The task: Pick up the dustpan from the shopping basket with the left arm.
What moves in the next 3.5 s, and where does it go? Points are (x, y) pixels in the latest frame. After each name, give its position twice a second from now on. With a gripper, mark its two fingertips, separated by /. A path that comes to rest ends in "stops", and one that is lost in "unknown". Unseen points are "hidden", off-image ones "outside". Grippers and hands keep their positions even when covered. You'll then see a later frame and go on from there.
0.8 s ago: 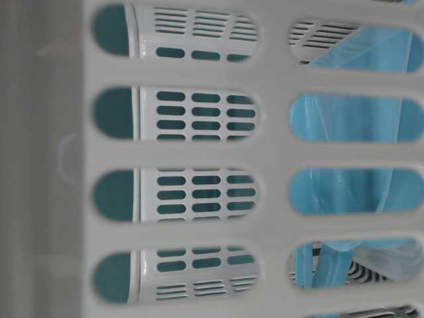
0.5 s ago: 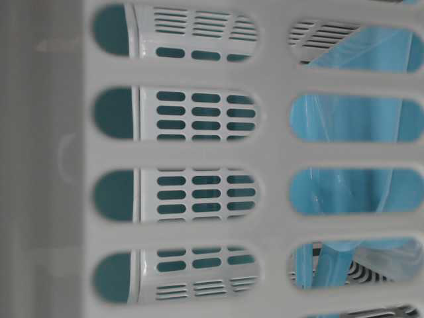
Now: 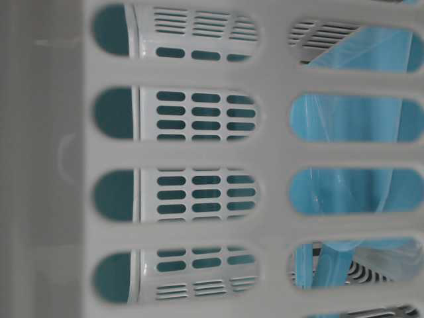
blue plastic dustpan: (363, 143) (363, 143) (363, 143) (362, 142) (330, 141) (195, 143) hidden hidden
left gripper: outside outside outside (363, 281)/(336, 247) (350, 268)/(350, 252) (185, 248)/(196, 221) outside outside

